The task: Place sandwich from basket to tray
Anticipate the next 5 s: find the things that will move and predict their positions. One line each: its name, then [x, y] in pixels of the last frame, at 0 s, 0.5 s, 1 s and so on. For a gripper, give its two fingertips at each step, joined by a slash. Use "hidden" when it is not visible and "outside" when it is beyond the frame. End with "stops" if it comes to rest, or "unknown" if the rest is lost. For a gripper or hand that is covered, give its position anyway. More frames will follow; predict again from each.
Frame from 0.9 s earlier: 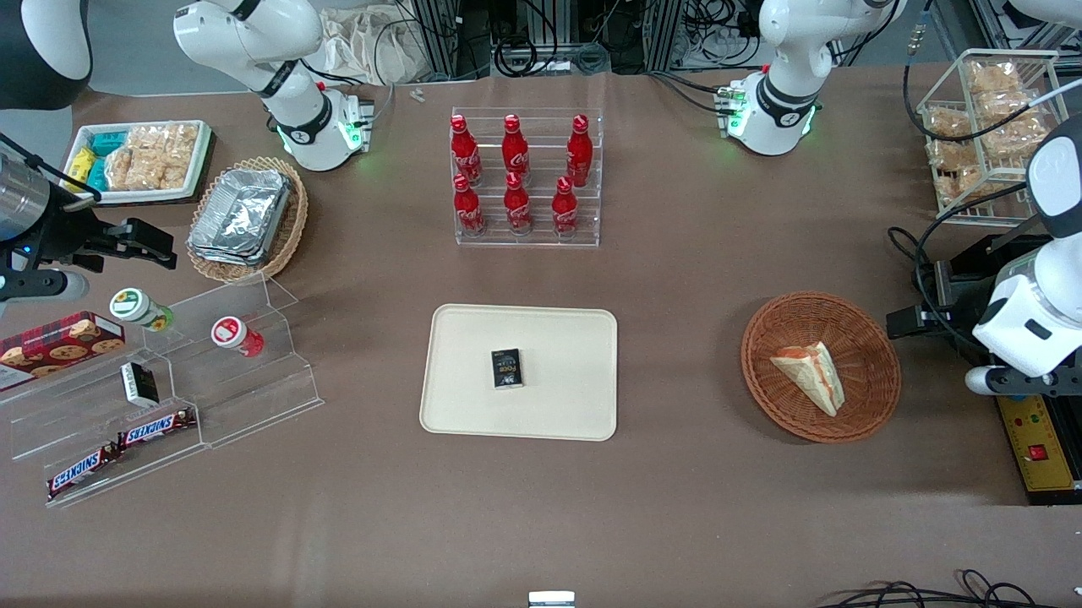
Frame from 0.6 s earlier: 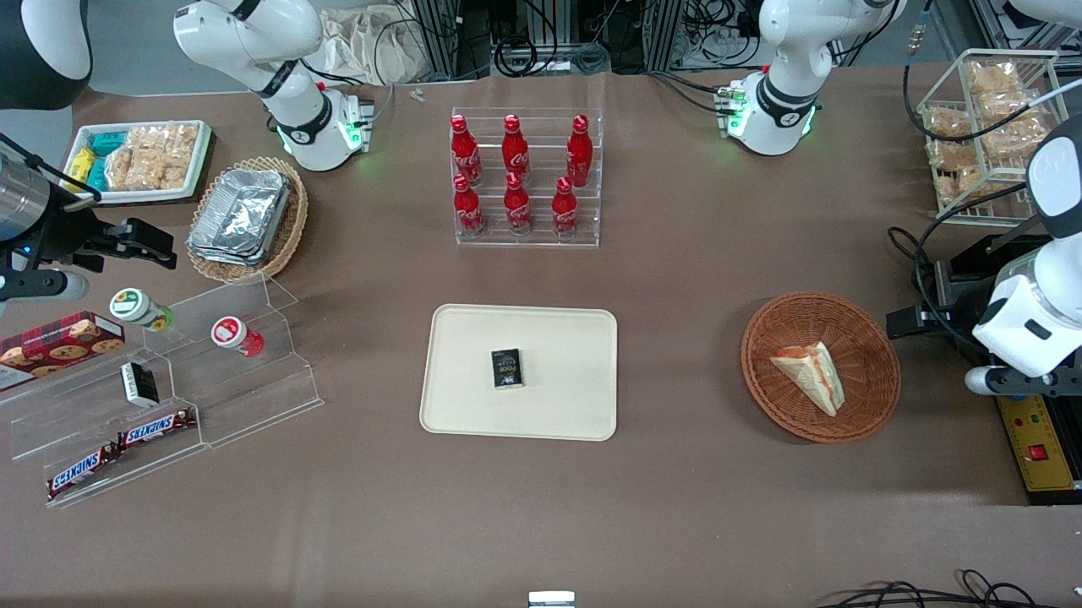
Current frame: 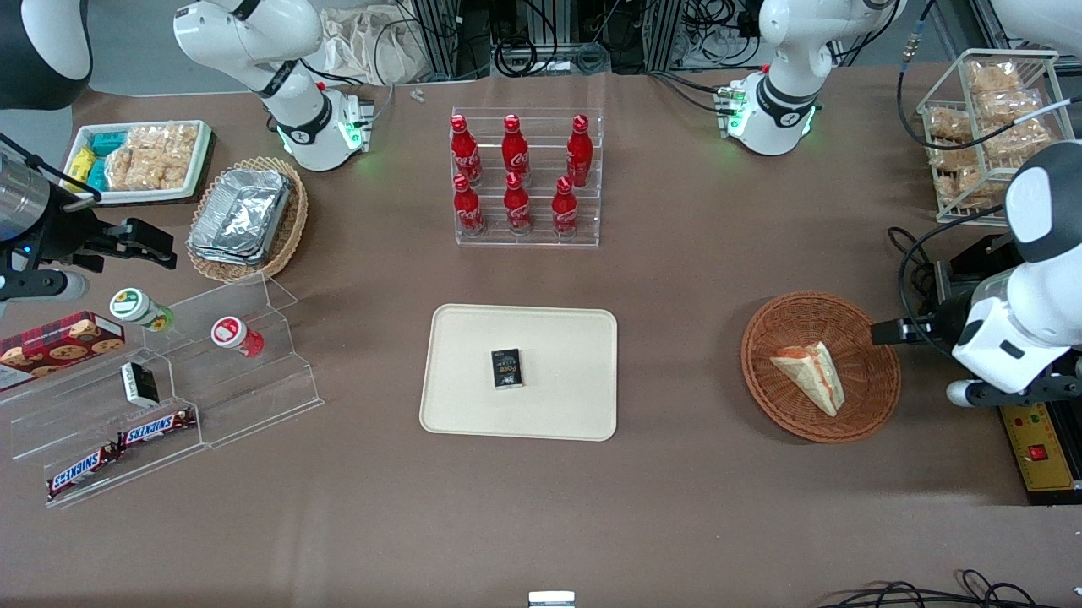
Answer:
triangular sandwich: [811, 373] [811, 373] [811, 373] [811, 373] [811, 373] [809, 369] [801, 355] [725, 349] [643, 360] [602, 361] [592, 358]
gripper: [875, 348]/[934, 343] [840, 381]/[884, 360] [818, 390]/[853, 362] [803, 391]/[833, 361] [806, 388]/[832, 361] [812, 375]/[821, 366] [807, 356]/[815, 350] [728, 345]/[736, 342] [627, 349]/[635, 348] [592, 349]/[600, 350] [579, 354]/[602, 355]

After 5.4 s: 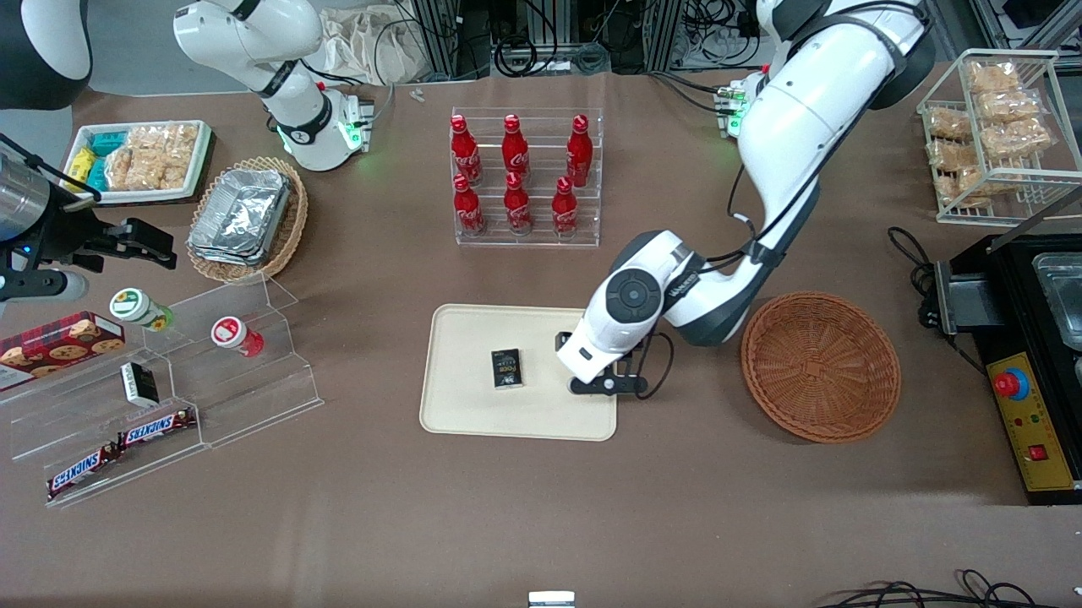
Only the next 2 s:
gripper: [571, 357]/[616, 356] [661, 353]/[714, 343] [772, 326]/[833, 316] [836, 309]/[902, 300] [879, 311]/[945, 303]

